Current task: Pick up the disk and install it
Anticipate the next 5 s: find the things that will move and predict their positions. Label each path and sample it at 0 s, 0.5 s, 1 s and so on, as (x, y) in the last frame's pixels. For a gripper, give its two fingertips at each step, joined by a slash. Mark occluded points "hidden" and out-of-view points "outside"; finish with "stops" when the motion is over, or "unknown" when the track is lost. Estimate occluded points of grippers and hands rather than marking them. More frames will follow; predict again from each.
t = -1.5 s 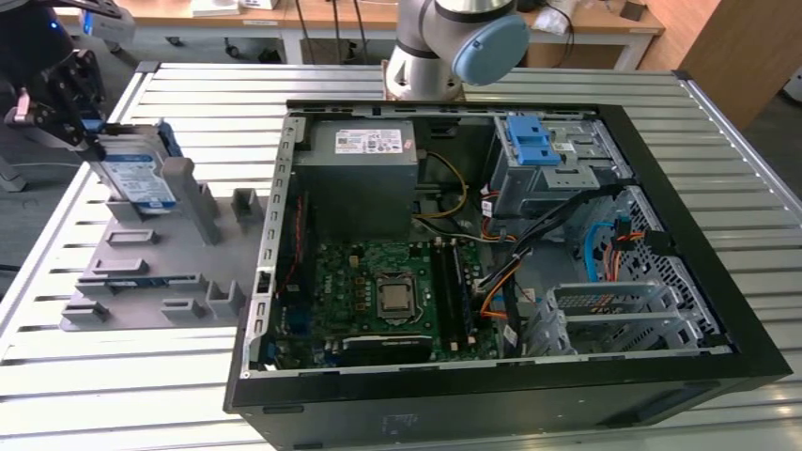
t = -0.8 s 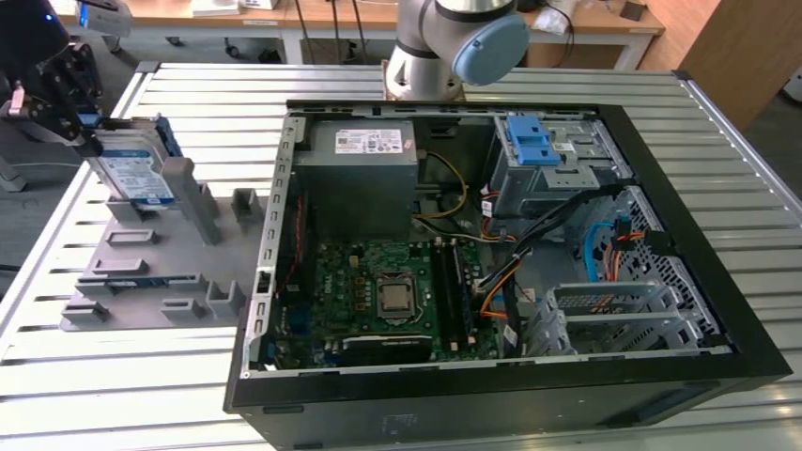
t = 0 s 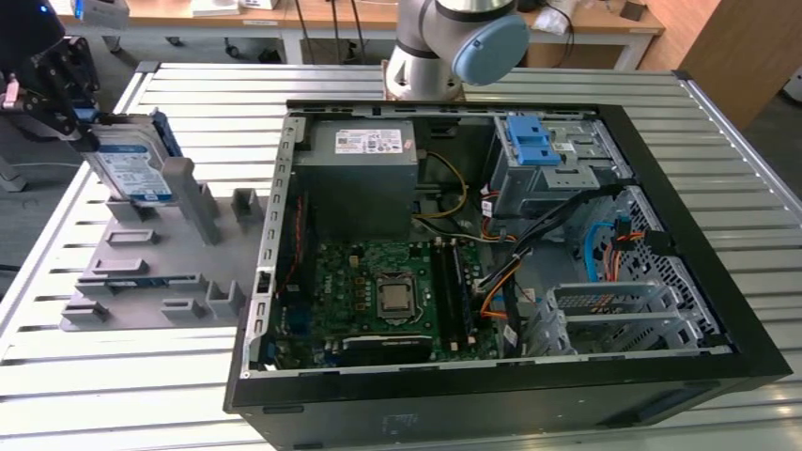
hard disk in blue caddy: (134, 160) (133, 157) (132, 155) (130, 152) (129, 149) (127, 146) (126, 143) (125, 140) (124, 137) stops
gripper: (99, 135)/(89, 150) (96, 132)/(87, 147) (94, 128)/(84, 144) (92, 125)/(82, 140) (89, 122)/(80, 137) (87, 118)/(77, 133) (85, 114)/(74, 129) (83, 111)/(72, 126) (81, 108)/(70, 123) stops

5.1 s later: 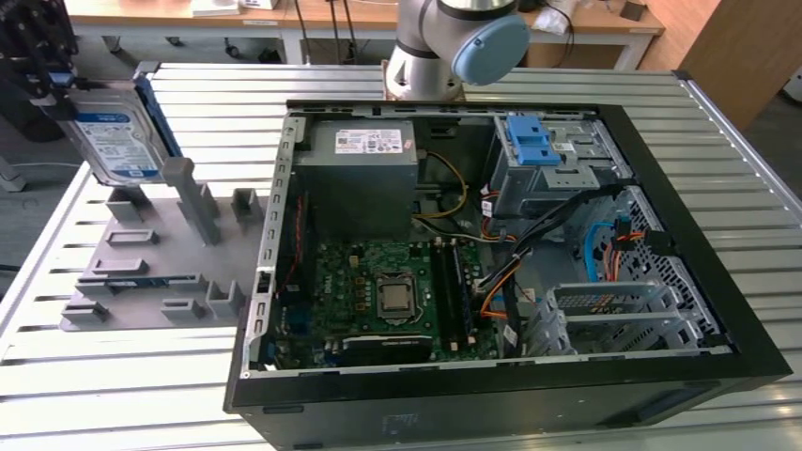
hard disk in blue caddy: (120, 133) (119, 130) (118, 128) (117, 125) (115, 122) (113, 120) (112, 117) (111, 114) (109, 112) stops
gripper: (78, 104)/(67, 119) (77, 102)/(66, 117) (75, 100)/(64, 115) (74, 97)/(63, 112) (72, 94)/(60, 109) (69, 91)/(58, 106) (67, 88)/(56, 103) (65, 85)/(54, 100) (64, 82)/(52, 97) (62, 79)/(50, 94) (60, 76)/(47, 91)

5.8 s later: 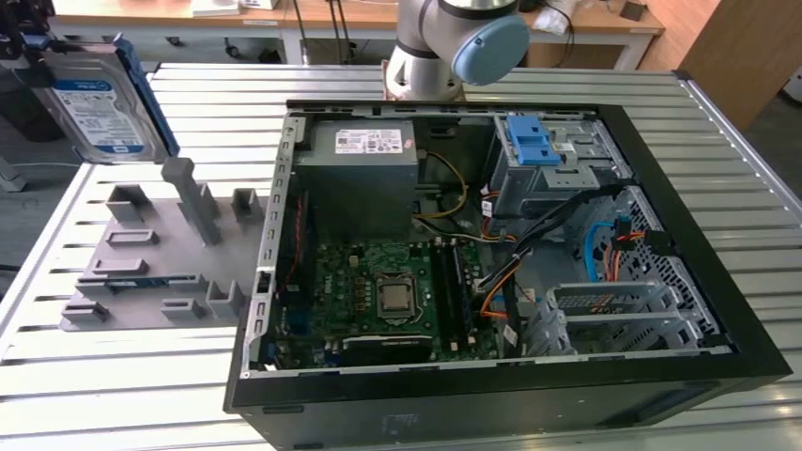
hard disk in blue caddy: (104, 103) (102, 100) (101, 97) (99, 94) (97, 91) (96, 89) (95, 86) (93, 83) (91, 81) (90, 78) (88, 75)
gripper: (56, 71)/(44, 86) (54, 68)/(41, 82) (52, 64)/(39, 79) (50, 61)/(37, 76) (48, 58)/(35, 73) (46, 55)/(33, 70) (44, 52)/(30, 67) (41, 48)/(28, 63) (39, 45)/(25, 60) (37, 41)/(23, 56) (35, 38)/(20, 53)

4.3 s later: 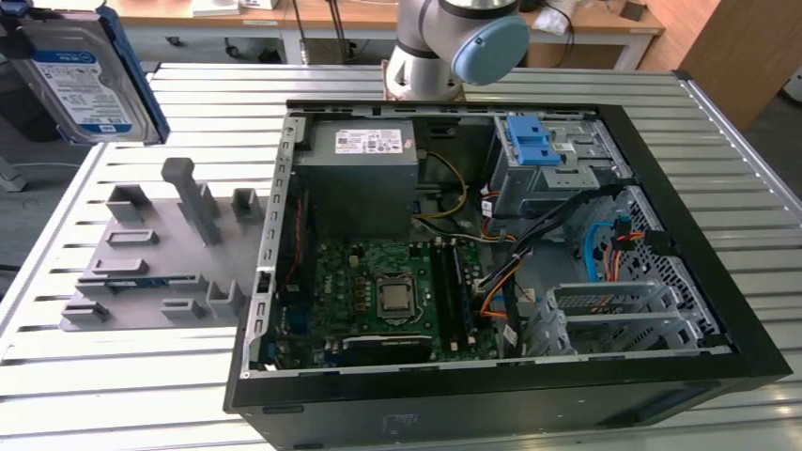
hard disk in blue caddy: (90, 79) (89, 76) (87, 73) (85, 70) (84, 68) (83, 66) (81, 64) (79, 61) (77, 57) (75, 54) (73, 50)
gripper: (38, 43)/(24, 57) (35, 39)/(21, 54) (33, 36)/(19, 51) (31, 33)/(17, 48) (29, 30)/(15, 45) (28, 28)/(13, 42) (26, 25)/(11, 40) (24, 22)/(9, 36) (21, 17)/(6, 31) (18, 13)/(3, 27) (15, 9)/outside

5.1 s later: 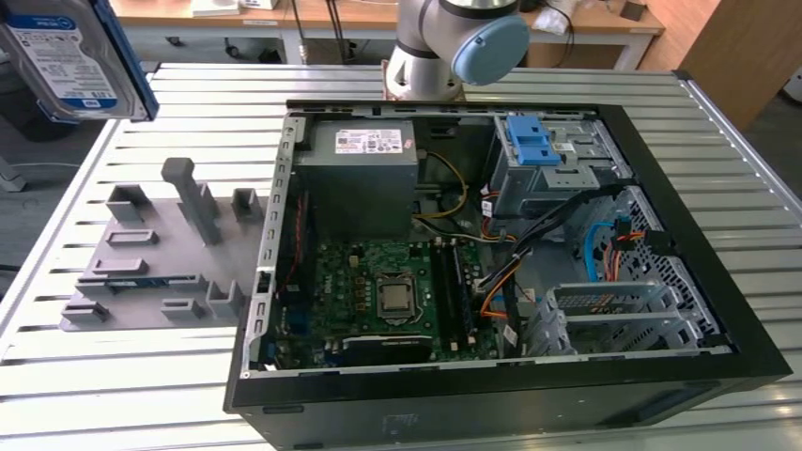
gripper: (15, 8)/outside (12, 4)/outside outside outside outside outside outside outside stops

